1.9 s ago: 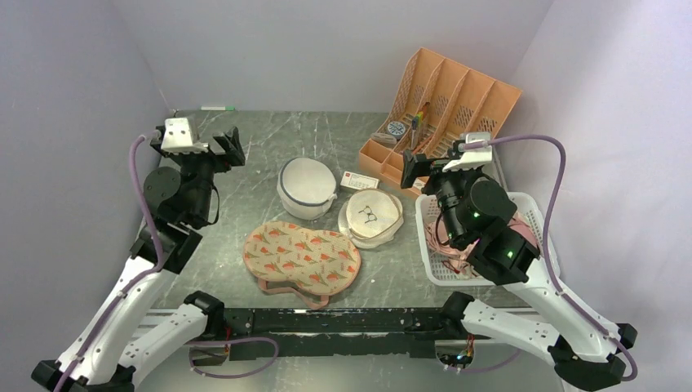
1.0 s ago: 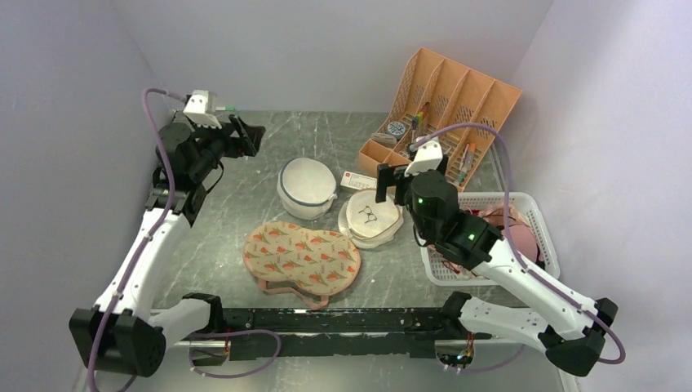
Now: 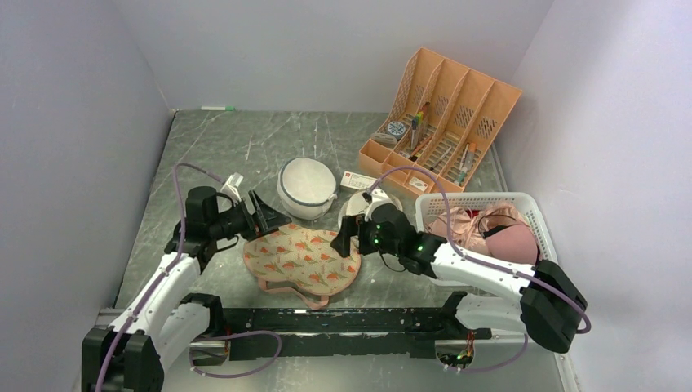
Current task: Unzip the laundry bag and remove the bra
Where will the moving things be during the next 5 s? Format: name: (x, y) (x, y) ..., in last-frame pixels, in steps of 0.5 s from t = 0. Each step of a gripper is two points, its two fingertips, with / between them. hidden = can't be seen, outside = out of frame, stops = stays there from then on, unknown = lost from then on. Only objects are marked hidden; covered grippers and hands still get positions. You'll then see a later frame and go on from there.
peach floral laundry bag: (302, 261) (290, 264) (256, 267) (254, 269) (285, 258) (289, 257) stops
white mesh bag with blue trim: (307, 188) (307, 188) (307, 188) (308, 188) (307, 187) (307, 180) (308, 176) stops
robot's left gripper: (277, 228)/(289, 219) (285, 239)/(297, 229) (265, 234)/(285, 222) (272, 237)/(297, 231) (313, 245)/(337, 249) (320, 212)/(343, 215) (318, 184)/(343, 188) (283, 239)/(309, 239) (272, 230)/(298, 226) (286, 225)/(309, 218) (302, 212)/(327, 213)
robot's right gripper: (332, 243)/(357, 236) (332, 267)/(355, 262) (293, 265)/(312, 253) (321, 252)/(344, 244) (344, 242)/(365, 239) (347, 241)/(367, 238) (351, 241)/(372, 239) (350, 221)/(374, 221) (329, 217)/(352, 213) (317, 267)/(328, 262) (317, 258)/(335, 248)

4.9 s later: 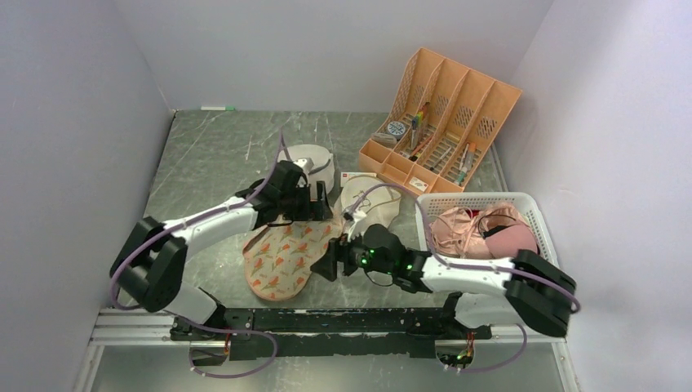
robot's left gripper: (307, 215)/(332, 215) (304, 224)/(329, 233) (319, 235)/(334, 244) (320, 242)/(320, 242) (327, 246)/(327, 246) (328, 247)/(328, 247) (329, 247)/(329, 247) (331, 249)/(331, 249) (331, 238)/(349, 253) (346, 244)/(349, 247) (348, 252)/(348, 252)
robot's right gripper: (311, 266)/(328, 256) (358, 233)/(382, 229) (366, 236)/(391, 234) (352, 246)/(368, 241) (343, 247)/(347, 243) (342, 245)/(345, 241) (346, 240)/(346, 239) (359, 234)/(359, 234) (355, 239)/(355, 239) (355, 245)/(356, 245) (359, 239)/(360, 239)

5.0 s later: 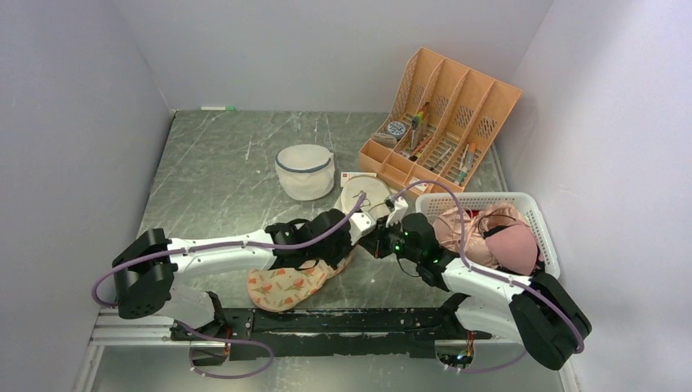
peach floral laundry bag: (299, 265) (299, 247) stops
robot's left gripper: (348, 253)/(348, 253) (341, 252)/(341, 252) (329, 250)/(347, 269) (325, 254)/(345, 267) (329, 264)/(332, 266) (329, 263)/(329, 263) (318, 265)/(320, 266) (309, 253)/(332, 263) (323, 257)/(332, 262) (322, 267)/(322, 267) (313, 262)/(326, 268)
robot's right gripper: (359, 239)/(359, 239) (363, 241)/(364, 241) (348, 266)/(349, 266) (343, 271)/(343, 270) (343, 266)/(344, 266) (354, 244)/(355, 244) (349, 253)/(349, 252) (337, 263)/(338, 263) (336, 262)/(336, 262) (341, 247)/(342, 247) (341, 243)/(342, 243)

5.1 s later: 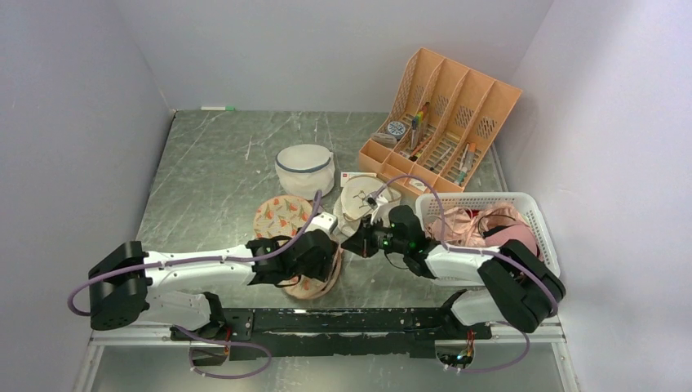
peach floral laundry bag: (297, 247) (296, 251) (295, 250) (302, 246) (300, 257) (299, 258) (298, 258) (298, 261) (291, 264) (287, 264) (279, 263)
black bra: hidden hidden (294, 254) (300, 251) (299, 261) (298, 262) (296, 261) (295, 264) (289, 267) (287, 267) (279, 265)
robot's left gripper: (313, 258)/(332, 266) (320, 255)/(338, 264) (320, 261)/(320, 261) (318, 261)/(320, 262) (308, 247)/(333, 259) (311, 253)/(324, 259) (310, 257)/(310, 257) (300, 256)/(312, 261) (321, 241)/(342, 253) (331, 250)/(331, 250) (314, 244)/(314, 244)
robot's right gripper: (342, 244)/(342, 244) (336, 258)/(337, 258) (332, 251)/(332, 251) (343, 230)/(343, 230) (334, 251)/(334, 250) (334, 254)/(334, 254) (345, 240)/(345, 240) (351, 238)/(352, 238) (343, 248)/(343, 248) (343, 248)/(343, 247) (342, 235)/(343, 235)

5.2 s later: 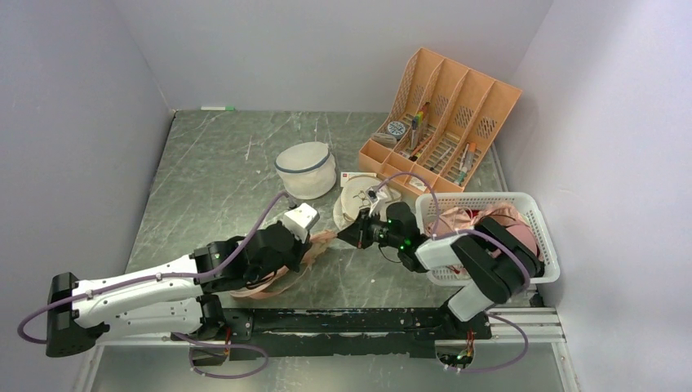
peach floral laundry bag: (277, 262) (279, 262) (296, 266) (297, 264) (294, 260) (294, 259) (288, 250) (261, 233) (261, 233) (262, 235) (262, 240)
black bra: (276, 264) (278, 264) (294, 267) (295, 266) (294, 264) (294, 262) (293, 256) (282, 249) stops
robot's left gripper: (311, 243)/(311, 243) (309, 237)/(309, 237) (322, 238)/(339, 247) (308, 260)/(334, 276) (301, 264)/(320, 277) (305, 258)/(310, 261) (262, 202)/(264, 202) (206, 202)/(236, 191) (204, 194)/(234, 184) (244, 204)/(266, 191) (241, 219)/(251, 197)
robot's right gripper: (338, 234)/(338, 234) (335, 229)/(336, 229) (354, 224)/(366, 221) (348, 245)/(361, 240) (349, 246)/(362, 240) (348, 250)/(360, 246) (342, 258)/(355, 253) (331, 264)/(344, 259) (319, 246)/(333, 241) (300, 249)/(308, 246) (303, 259)/(311, 256)

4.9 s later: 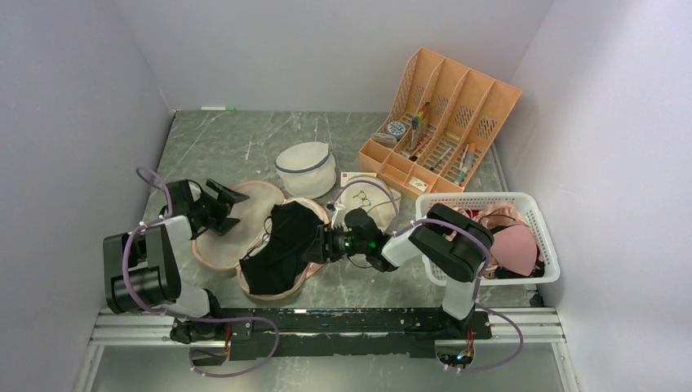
black bra: (282, 249) (283, 251) (284, 251) (285, 251) (285, 251) (285, 252) (291, 247) (357, 191) (486, 172) (473, 209) (463, 223)
robot's left gripper: (239, 219)/(249, 197) (224, 173)/(241, 162) (236, 177)/(258, 177) (238, 178)/(261, 180) (239, 179)/(261, 180) (240, 180)/(262, 181) (240, 180)/(262, 181) (241, 181)/(263, 182) stops
robot's right gripper: (302, 258)/(309, 255) (306, 246)/(319, 239) (300, 212)/(319, 206) (300, 219)/(316, 214) (296, 221)/(316, 214) (300, 226)/(305, 225) (306, 216)/(307, 215) (363, 178)/(364, 178) (518, 169)/(519, 170) (485, 205)/(486, 206) (488, 231)/(489, 233)

